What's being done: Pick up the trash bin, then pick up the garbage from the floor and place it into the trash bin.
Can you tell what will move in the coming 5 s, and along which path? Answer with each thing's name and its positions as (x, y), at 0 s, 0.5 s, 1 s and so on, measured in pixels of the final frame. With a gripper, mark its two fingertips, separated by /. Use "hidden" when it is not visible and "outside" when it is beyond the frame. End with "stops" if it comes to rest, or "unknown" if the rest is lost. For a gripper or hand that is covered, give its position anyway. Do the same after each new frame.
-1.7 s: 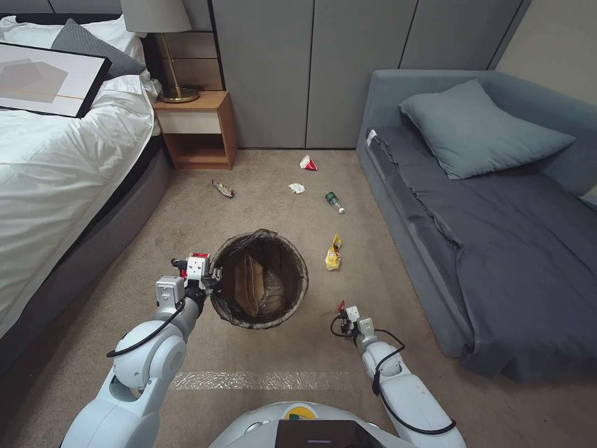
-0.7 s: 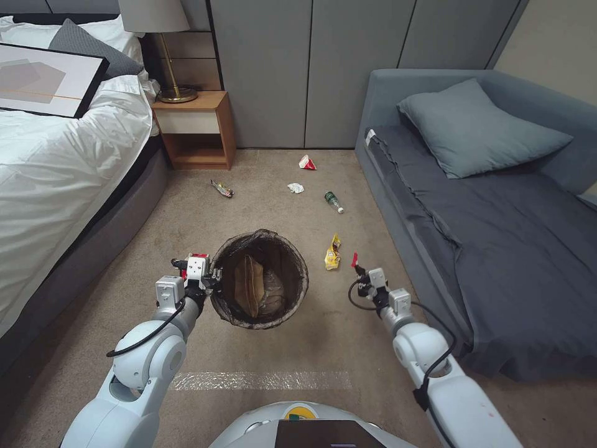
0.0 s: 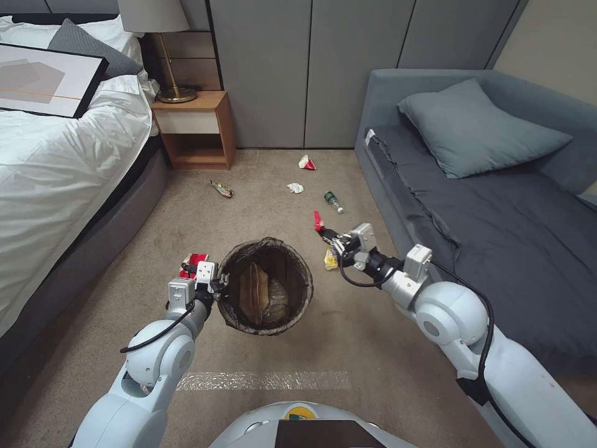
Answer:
small red wrapper: (319, 222) (269, 249) (265, 288) (273, 313) (272, 314) (267, 311) stops
yellow snack bag: (333, 254) (333, 254) (333, 254) (333, 254) (333, 254) (333, 254) (333, 254) (333, 258) (335, 271) (339, 287) (342, 304)
plastic bottle with green label: (334, 203) (334, 203) (334, 203) (334, 203) (334, 203) (334, 203) (334, 203) (334, 205) (336, 213) (339, 223) (341, 233)
crumpled white tissue: (296, 188) (296, 188) (296, 188) (296, 188) (296, 188) (296, 188) (296, 188) (296, 190) (296, 197) (297, 205) (298, 214)
robot's right gripper: (317, 229)/(317, 229) (267, 256)/(266, 256) (266, 268)/(258, 276) (278, 255)/(255, 276) (320, 212)/(287, 229) (400, 222)/(362, 230) (422, 254)/(382, 257) (419, 256)/(380, 259) (416, 258)/(377, 261) stops

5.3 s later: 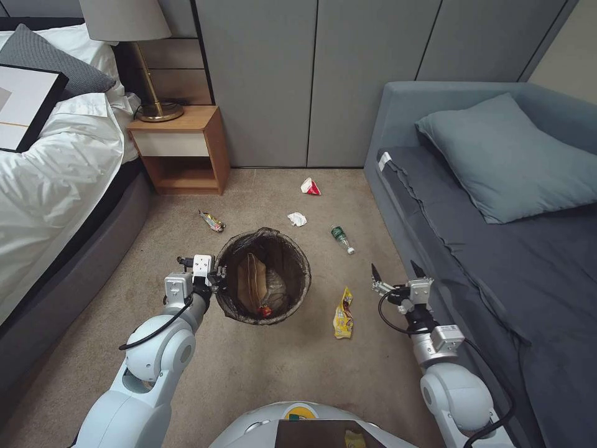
yellow snack bag: (343, 315) (343, 315) (343, 315) (343, 315) (343, 315) (343, 313) (343, 311) (347, 309) (359, 266) (343, 237) (304, 247)
robot's right gripper: (410, 262)/(373, 265) (379, 272)/(348, 274) (363, 289)/(335, 289) (359, 298)/(332, 294) (359, 301)/(333, 298) (358, 307)/(334, 305) (350, 306)/(338, 305) (345, 306)/(345, 306) (361, 258)/(361, 258) (345, 219)/(345, 219) (290, 228)/(290, 228)

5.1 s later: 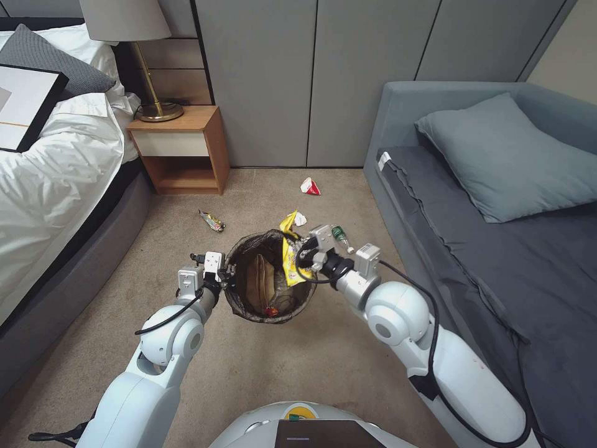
yellow snack bag: (295, 250) (272, 268) (271, 267) (269, 287) (265, 298) (262, 295) stops
plastic bottle with green label: (342, 239) (342, 239) (342, 239) (342, 239) (342, 239) (342, 239) (344, 247) (346, 256) (349, 269) (354, 299) (362, 336)
crumpled white tissue: (297, 219) (297, 219) (297, 219) (297, 219) (297, 219) (297, 219) (297, 226) (297, 234) (298, 244) (300, 270) (301, 300)
robot's right gripper: (283, 234)/(283, 234) (262, 251)/(262, 251) (266, 249)/(250, 259) (282, 240)/(252, 256) (328, 212)/(294, 222) (423, 230)/(383, 232) (424, 239)/(385, 239) (425, 242)/(387, 241) (423, 246)/(385, 244) (419, 246)/(381, 245) (415, 245)/(378, 244)

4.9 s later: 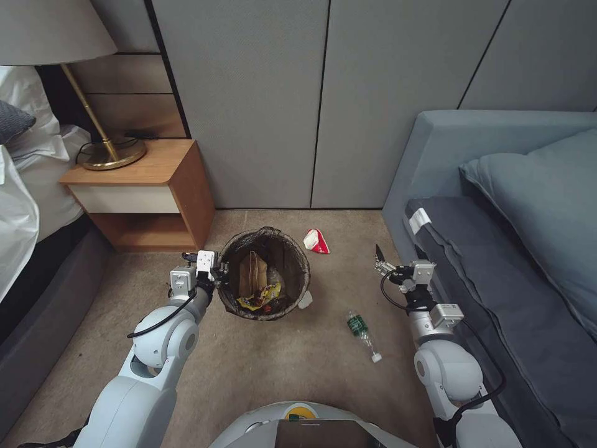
plastic bottle with green label: (362, 334) (364, 343) (364, 343) (364, 343) (364, 343) (363, 343) (363, 329) (363, 294) (363, 260) (333, 253) (295, 252)
robot's right gripper: (416, 245)/(378, 244) (401, 272)/(368, 276) (388, 295)/(358, 302) (377, 312)/(351, 319) (370, 331)/(345, 335) (367, 332)/(342, 336) (362, 331)/(348, 334) (363, 318)/(355, 320) (367, 246)/(358, 247) (316, 212)/(307, 214) (266, 221)/(256, 225)

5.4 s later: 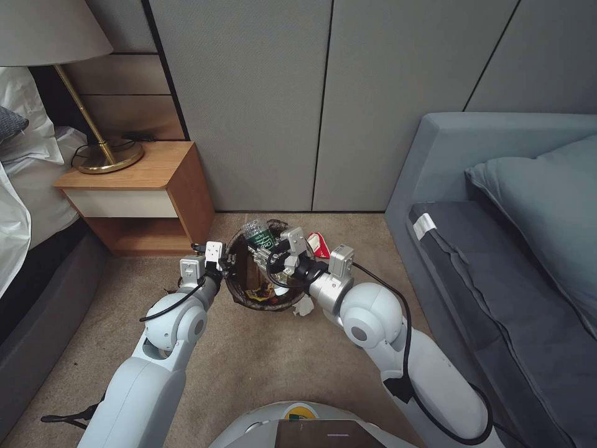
round trash bin with black liner: (269, 265) (269, 266) (269, 267) (263, 268) (261, 272) (260, 275) (259, 278) (260, 278) stops
yellow snack bag: (264, 292) (265, 293) (267, 292) (261, 293) (258, 296) (256, 300) (255, 302) (257, 302) (258, 301) stops
plastic bottle with green label: (265, 252) (273, 277) (277, 287) (272, 290) (269, 293) (268, 297) (267, 299) (268, 299) stops
crumpled white tissue: (302, 304) (302, 304) (302, 304) (302, 304) (305, 304) (308, 304) (313, 304) (324, 306) (335, 308) stops
robot's left gripper: (236, 245)/(237, 245) (236, 245)/(238, 245) (235, 246)/(237, 247) (229, 247)/(231, 247) (224, 251)/(226, 251) (224, 257)/(226, 257) (224, 256)/(226, 256) (226, 256)/(228, 256) stops
robot's right gripper: (258, 235)/(243, 242) (272, 229)/(242, 244) (313, 204)/(280, 216) (409, 220)/(369, 227) (429, 252)/(387, 255) (426, 257)/(385, 258) (419, 255)/(379, 257) (419, 257)/(380, 259) (419, 259)/(380, 260) (396, 272)/(364, 274) (367, 296)/(340, 299)

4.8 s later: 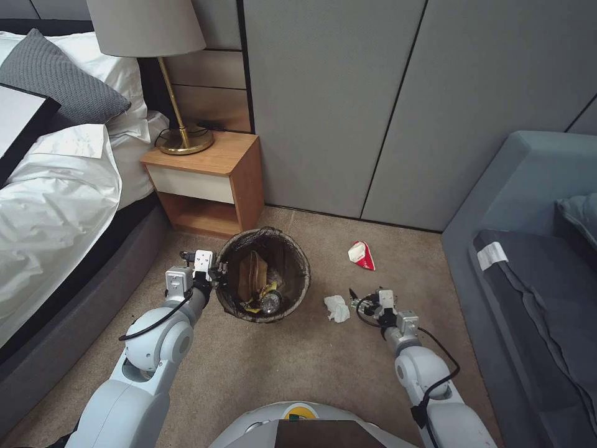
crumpled white tissue: (337, 308) (337, 308) (337, 308) (336, 308) (341, 298) (349, 281) (358, 264) (358, 239) (318, 227) (277, 249) (264, 259)
robot's right gripper: (378, 288)/(349, 290) (359, 304)/(333, 307) (352, 301)/(327, 305) (348, 307)/(323, 310) (344, 307)/(326, 309) (339, 306)/(334, 307) (355, 279)/(355, 279) (367, 237)/(366, 238) (322, 229)/(321, 229) (279, 253)/(279, 253) (273, 261)/(265, 267)

